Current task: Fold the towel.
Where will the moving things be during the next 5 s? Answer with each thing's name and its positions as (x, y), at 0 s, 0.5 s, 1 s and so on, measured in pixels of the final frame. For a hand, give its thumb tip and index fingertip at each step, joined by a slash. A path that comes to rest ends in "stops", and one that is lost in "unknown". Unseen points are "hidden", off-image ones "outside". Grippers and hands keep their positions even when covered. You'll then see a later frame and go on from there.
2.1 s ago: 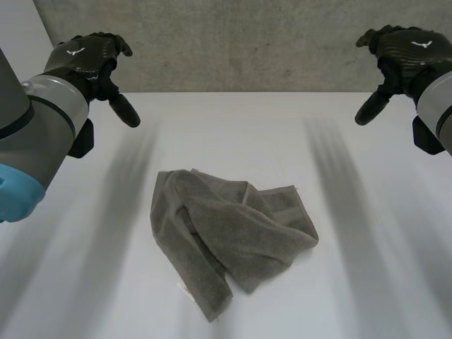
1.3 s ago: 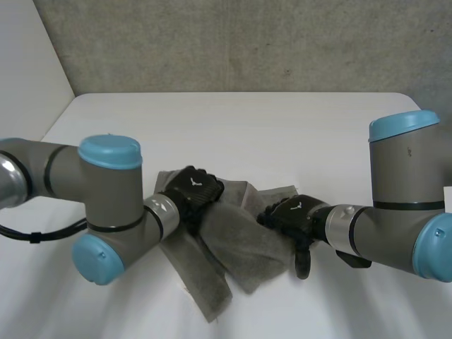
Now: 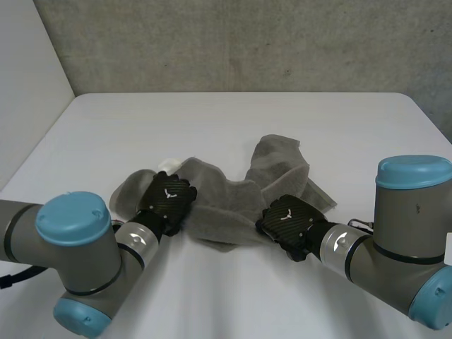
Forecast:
grey towel: (227, 197) (227, 197) (227, 198) (222, 198) (216, 198) (213, 195) (216, 182) (219, 170) (220, 169) (220, 176) (220, 183)
left robot hand: (174, 230)/(194, 194) (167, 201)/(194, 154) (153, 232)/(186, 201) (144, 225)/(172, 195) (135, 217)/(158, 189) (128, 208)/(147, 182) (135, 199)/(151, 170) (142, 189)/(155, 157) (136, 186)/(151, 152) (121, 188)/(140, 153) (106, 190)/(130, 153)
right robot hand: (297, 258)/(258, 226) (293, 238)/(269, 205) (291, 248)/(268, 210) (297, 228)/(277, 195) (303, 208)/(286, 179) (306, 192)/(292, 166) (302, 191)/(282, 163) (298, 190)/(272, 160) (299, 201)/(271, 170) (304, 220)/(276, 189) (308, 240)/(280, 207)

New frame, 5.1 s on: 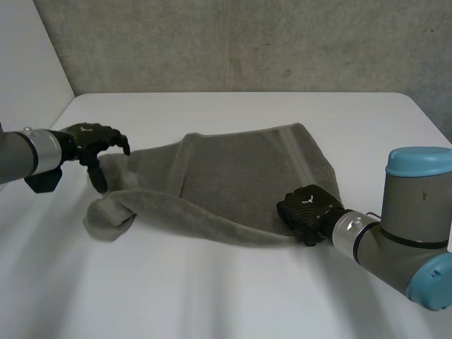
grey towel: (220, 184) (220, 185) (220, 186) (216, 181) (213, 180) (218, 190) (217, 187) (215, 185) (215, 187) (215, 187) (211, 181)
left robot hand: (103, 191)/(128, 153) (106, 219)/(130, 181) (109, 246)/(132, 208) (103, 202)/(119, 181) (95, 187)/(111, 168) (101, 249)/(121, 219) (97, 246)/(116, 203) (104, 243)/(123, 202) (111, 264)/(130, 227) (100, 259)/(117, 230) (76, 213)/(90, 191)
right robot hand: (309, 244)/(281, 211) (310, 245)/(281, 212) (310, 246)/(280, 213) (317, 208)/(293, 183) (320, 185)/(301, 157) (315, 240)/(292, 196) (327, 240)/(310, 207) (339, 224)/(327, 199) (347, 221)/(334, 197) (348, 219)/(333, 196) (352, 195)/(336, 176)

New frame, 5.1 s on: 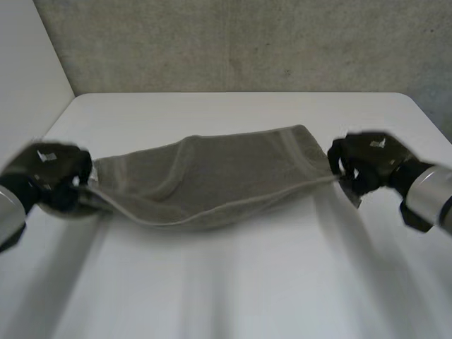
grey towel: (210, 180) (212, 189) (214, 198) (214, 196) (213, 160) (222, 137) (224, 103) (238, 162) (239, 175) (237, 179) (238, 182)
left robot hand: (71, 203)/(84, 183) (79, 204)/(91, 184) (87, 205)/(99, 185) (85, 192)/(97, 171) (62, 130)/(73, 107) (93, 101)/(99, 81) (97, 100)/(101, 77) (105, 152)/(113, 129) (115, 151)/(123, 130) (118, 150)/(127, 111) (112, 176)/(121, 120)
right robot hand: (352, 191)/(336, 172) (352, 210)/(334, 191) (351, 229)/(332, 209) (357, 225)/(337, 204) (377, 141)/(359, 118) (352, 116)/(329, 84) (356, 120)/(340, 89) (372, 155)/(357, 130) (359, 155)/(343, 132) (357, 150)/(341, 109) (363, 183)/(343, 128)

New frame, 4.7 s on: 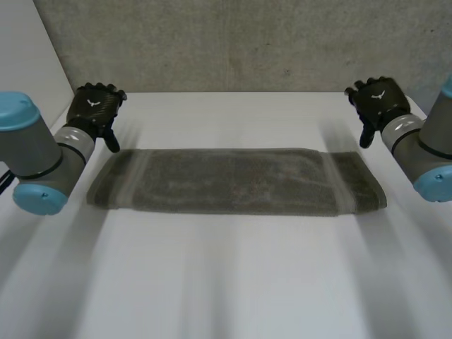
grey towel: (238, 182) (238, 182) (238, 182) (286, 187) (295, 190) (277, 191) (267, 191) (267, 191) (266, 191) (262, 191) (255, 192)
left robot hand: (116, 150)/(125, 98) (109, 194)/(118, 134) (114, 196)/(118, 132) (113, 197)/(117, 133) (144, 197)/(152, 133) (196, 196)/(212, 132) (236, 194)/(254, 135) (241, 200)/(258, 150) (224, 204)/(240, 162) (205, 201)/(216, 161) (185, 216)/(195, 167)
right robot hand: (364, 145)/(347, 92) (362, 208)/(340, 152) (370, 209)/(354, 184) (376, 153)/(358, 123) (365, 152)/(347, 112) (343, 187)/(325, 134) (327, 220)/(308, 159) (322, 236)/(304, 177) stops

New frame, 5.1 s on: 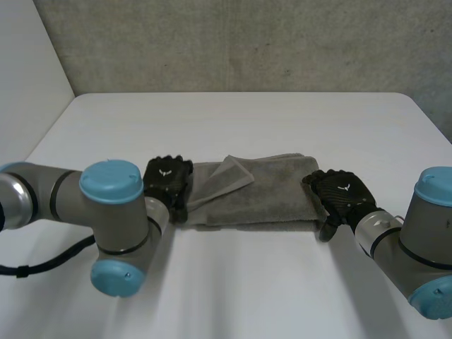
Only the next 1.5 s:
left robot hand: (182, 220)/(191, 168) (181, 209)/(188, 156) (179, 198)/(185, 144) (179, 190)/(183, 134)

